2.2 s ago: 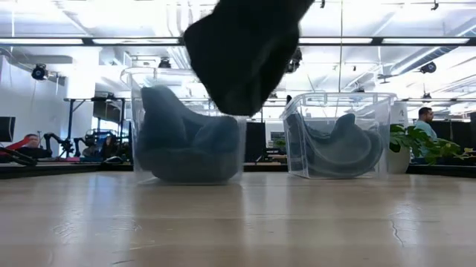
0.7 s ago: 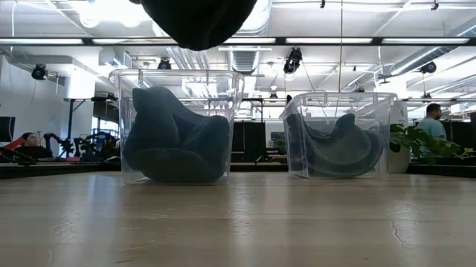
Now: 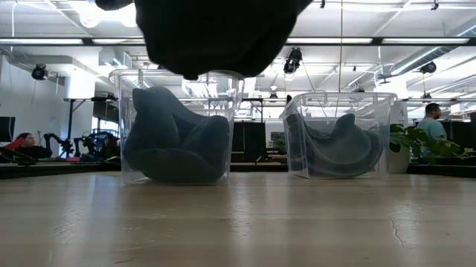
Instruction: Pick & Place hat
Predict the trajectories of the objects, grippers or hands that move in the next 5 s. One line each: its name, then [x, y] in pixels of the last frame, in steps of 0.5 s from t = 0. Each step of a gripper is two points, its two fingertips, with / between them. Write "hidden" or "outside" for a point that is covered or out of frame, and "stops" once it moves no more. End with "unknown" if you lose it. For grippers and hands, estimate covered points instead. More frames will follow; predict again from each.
dark baseball cap: [222, 16] [231, 65] [240, 113] [236, 109] [230, 97] [227, 95] [228, 98] [225, 96] [171, 93] [144, 96] [158, 115]
clear plastic bin: [177, 127] [177, 127] [177, 127] [177, 127] hidden hidden hidden hidden [225, 133] stops
folded blue cap: [176, 141] [176, 141] [176, 141] [176, 141] hidden hidden hidden hidden [223, 147] [223, 147] hidden
robot's left gripper: outside [133, 20]/outside [207, 53]/[198, 14] [171, 40]/[163, 10] [139, 82]/[140, 74] [144, 117]/[144, 120] [163, 107]/[164, 109] [155, 33]/[146, 12] [161, 88]/[140, 68] [210, 126]/[194, 109] [216, 162]/[203, 149]
robot's right gripper: outside [355, 61]/[353, 60] [365, 81]/[363, 80] [356, 69]/[354, 68] [354, 69]/[353, 68] [347, 66]/[346, 65] [343, 68]/[341, 68] [340, 67]/[339, 66] [322, 53]/[320, 52] [313, 47]/[312, 45] [373, 39]/[343, 28]

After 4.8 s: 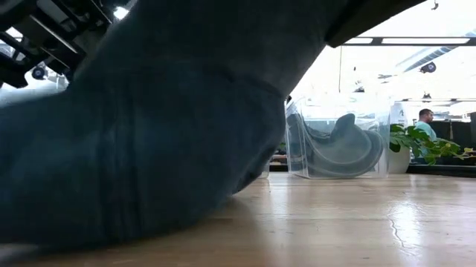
dark baseball cap: [141, 111] [183, 120] [201, 127] [141, 126] [138, 125] [136, 129] [126, 151] [150, 141] [195, 110] [216, 87] [234, 72]
robot's left gripper: [216, 159]/[203, 145] [199, 182]/[186, 174] [145, 221]/[136, 211] outside [72, 240]/[77, 228] [77, 238]/[83, 224] [93, 219]/[99, 196] [123, 173]/[110, 155] [154, 12]/outside outside [155, 10]/outside
robot's right gripper: [327, 45]/[312, 36] outside/[474, 32] outside [350, 129]/[402, 179] [317, 117]/[358, 161] [321, 128]/[374, 179] [257, 163]/[287, 198] [253, 164]/[254, 166] [254, 74]/[255, 75] [255, 25]/[255, 26] [254, 54]/[254, 54]

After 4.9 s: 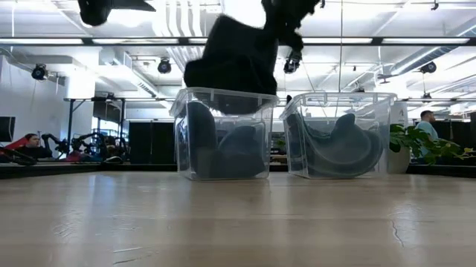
dark baseball cap: [234, 68] [232, 86] [228, 103] [228, 115] [225, 112] [223, 116] stops
robot's left gripper: outside [175, 35]/[181, 22] [200, 41]/[208, 28] [206, 62]/[215, 50] [204, 61]/[213, 49] [182, 85]/[192, 77] [203, 57]/[208, 46] [194, 41]/[197, 29] [194, 42]/[198, 30] [194, 29]/[197, 11] outside
robot's right gripper: [254, 44]/[255, 45] [241, 63]/[241, 64] [230, 99]/[230, 99] [231, 109]/[233, 115] [228, 99]/[233, 106] [246, 99]/[252, 107] [237, 85]/[243, 92] [253, 38]/[257, 51] [306, 6]/[311, 28] outside outside

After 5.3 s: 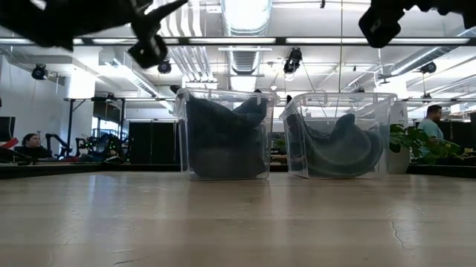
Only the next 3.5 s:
robot's left gripper: outside [157, 22]/[146, 0] [150, 26]/[139, 5] [137, 42]/[125, 21] [119, 39]/[107, 18] [97, 1]/outside outside [112, 60]/[100, 52]
robot's right gripper: outside outside/[360, 23] [390, 48]/[372, 72] [406, 88]/[388, 107] [389, 45]/[375, 67] [385, 52]/[372, 73] stops

